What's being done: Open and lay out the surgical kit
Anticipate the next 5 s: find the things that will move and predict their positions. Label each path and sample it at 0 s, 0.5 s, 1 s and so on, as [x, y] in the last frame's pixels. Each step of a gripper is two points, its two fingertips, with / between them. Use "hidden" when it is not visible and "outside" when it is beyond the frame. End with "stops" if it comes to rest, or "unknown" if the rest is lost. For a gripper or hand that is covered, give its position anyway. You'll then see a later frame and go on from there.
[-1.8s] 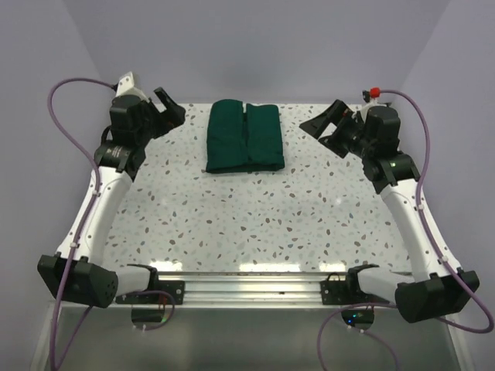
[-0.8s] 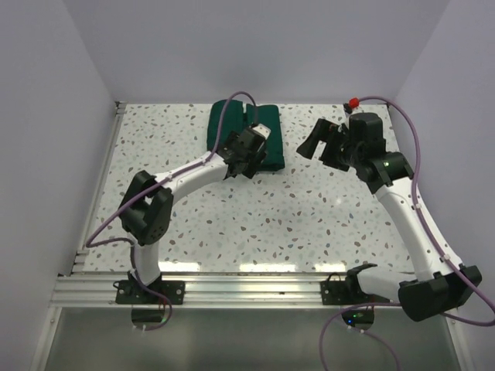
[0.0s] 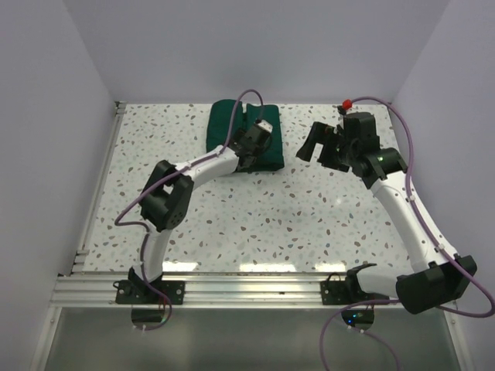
green surgical cloth: [245, 138] [244, 138] [230, 144] [224, 148] [224, 148] [224, 148] [237, 148] [252, 148] stops
robot's left gripper: [228, 149]/[241, 158] [221, 147]/[221, 147] [171, 158]/[184, 155] [155, 177]/[178, 167] [155, 181]/[178, 170] [155, 190]/[178, 178] [163, 186]/[186, 176] [170, 171]/[193, 163] [178, 175]/[200, 170] [194, 181]/[217, 178] [183, 195]/[207, 190]
robot's right gripper: [298, 153]/[323, 160] [298, 154]/[323, 160] [289, 142]/[313, 148] [252, 123]/[275, 126] [240, 150]/[259, 146] [261, 153]/[262, 152] [305, 136]/[305, 136] [314, 160]/[339, 161] [310, 124]/[335, 130] [269, 107]/[290, 111] [273, 126]/[289, 125]

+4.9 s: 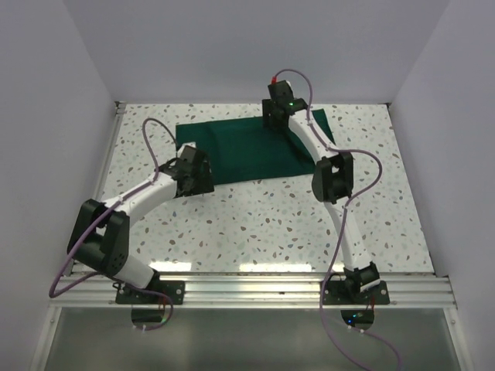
green surgical cloth: [254, 148] [254, 148] [251, 149] [246, 157] [248, 169] [253, 181] [255, 186] [255, 186] [255, 189] [255, 194] [255, 198]
steel instrument tray: hidden hidden hidden [252, 152] [253, 154] [254, 155] [254, 155] [254, 155] [253, 158] [256, 161] [264, 159]
robot's left gripper: [184, 193]/[208, 189] [181, 200]/[205, 196] [181, 190]/[205, 186] [174, 161]/[199, 156] [180, 172]/[204, 165] [182, 215]/[205, 207] [196, 206]/[218, 198] [213, 192]/[215, 191] [214, 198]/[214, 198] [203, 208]/[203, 208] [191, 232]/[191, 232]
robot's right gripper: [270, 126]/[288, 124] [286, 124]/[287, 124] [287, 122]/[287, 122] [284, 176]/[284, 176] [325, 203]/[325, 203] [305, 200]/[333, 194] [275, 165]/[300, 158] [255, 151]/[278, 144] [270, 155]/[270, 155] [289, 145]/[289, 145] [322, 136]/[322, 136]

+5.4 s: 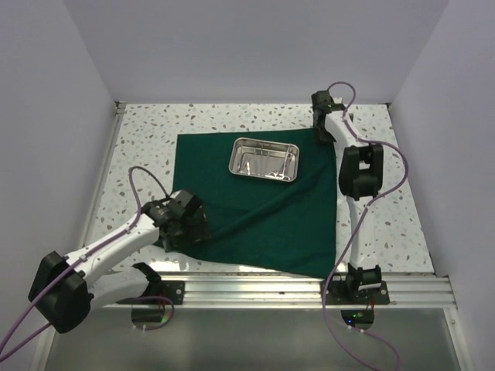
green surgical cloth: [250, 201] [250, 201] [250, 201] [250, 200] [250, 199] [243, 190] stops
steel instrument tray: [264, 159] [264, 159] [264, 159] [264, 158] [265, 157] [253, 145] [250, 143] stops
long steel forceps: [283, 164] [283, 164] [283, 164] [284, 163] [285, 162] [272, 150] [269, 148] stops
steel scissors: [282, 168] [282, 168] [282, 168] [283, 167] [284, 166] [270, 154] [268, 151] stops
robot's left gripper: [181, 248]/[207, 239] [161, 174]/[185, 164] [172, 158]/[191, 152] [187, 137]/[187, 137] [187, 135]/[187, 135] [175, 125]/[175, 125] [161, 131]/[178, 121] [154, 129]/[174, 118] [181, 180]/[203, 173] [172, 183]/[196, 176] [172, 188]/[195, 181]
robot's right gripper: [326, 144]/[349, 143] [328, 126]/[354, 130] [321, 135]/[345, 139] [320, 151]/[332, 153] [325, 146]/[325, 146] [315, 130]/[315, 130] [305, 124]/[324, 130] [309, 96]/[329, 104] [276, 132]/[294, 137] [281, 147]/[292, 150] [278, 142]/[281, 143]

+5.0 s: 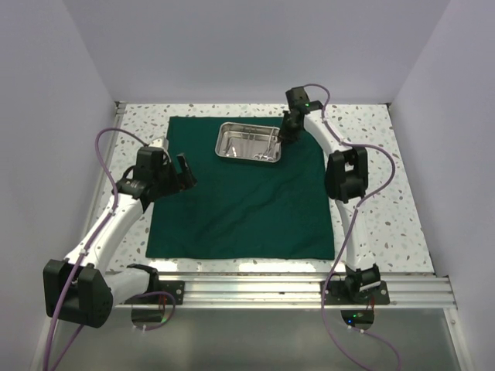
long steel forceps: [268, 146] [265, 144] [265, 144] [265, 144] [265, 144] [264, 144] [263, 142] [260, 129] [271, 122] [288, 174] [298, 212]
robot's left gripper: [172, 188]/[195, 181] [170, 193]/[193, 186] [171, 196]/[194, 189] [170, 200]/[193, 193] [169, 201]/[192, 194] [168, 205]/[191, 197] [168, 206]/[191, 198] [168, 206]/[191, 198] [168, 205]/[191, 198] [167, 202]/[191, 195] [167, 199]/[192, 193]
robot's right gripper: [278, 142]/[281, 143] [268, 134]/[282, 140] [278, 124]/[296, 128] [266, 115]/[282, 120] [258, 129]/[274, 132] [257, 138]/[270, 141] [260, 141]/[262, 142] [256, 128]/[257, 129] [271, 90]/[272, 90] [285, 171]/[286, 171] [292, 210]/[293, 210]

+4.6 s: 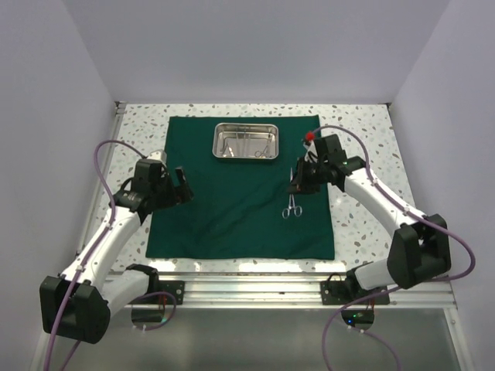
long steel forceps: [292, 196] [301, 218] [305, 225] [308, 229] stops
steel scissors: [265, 148] [265, 148] [265, 148] [265, 148] [265, 148] [265, 148] [265, 148] [264, 146] [264, 146] [265, 138] [269, 129]
robot's left gripper: [167, 201]/[192, 194] [167, 199]/[192, 193] [164, 199]/[189, 194] [162, 197]/[187, 191] [156, 196]/[182, 190] stops
robot's right gripper: [287, 191]/[288, 191] [296, 214]/[297, 214] [299, 204]/[326, 204] [267, 131]/[292, 132] [258, 139]/[279, 139] [254, 142]/[274, 142] [254, 149]/[271, 149] [262, 145]/[266, 145] [264, 144]/[264, 144] [266, 137]/[266, 137] [269, 117]/[269, 117]

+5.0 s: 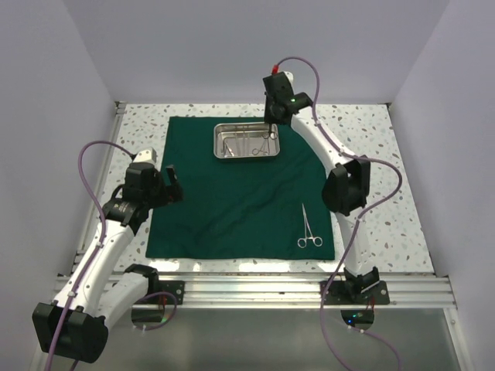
steel scissors: [270, 128] [294, 201] [296, 217] [299, 232] stops
robot's left gripper: [155, 196]/[181, 189] [155, 196]/[181, 190] [156, 196]/[182, 190] [156, 195]/[182, 189] [155, 194]/[180, 188] [154, 194]/[180, 188] [157, 196]/[183, 191] [159, 198]/[186, 193] [160, 198]/[186, 193] [161, 198]/[188, 194] [163, 201]/[190, 197]
robot's right gripper: [271, 119]/[272, 119] [293, 192]/[293, 192] [301, 227]/[302, 227] [284, 208]/[311, 210] [243, 128]/[269, 127] [259, 136]/[279, 138] [263, 134]/[281, 137] [272, 101]/[292, 104] [250, 117]/[269, 119] [252, 141]/[269, 142] [255, 137]/[269, 137]

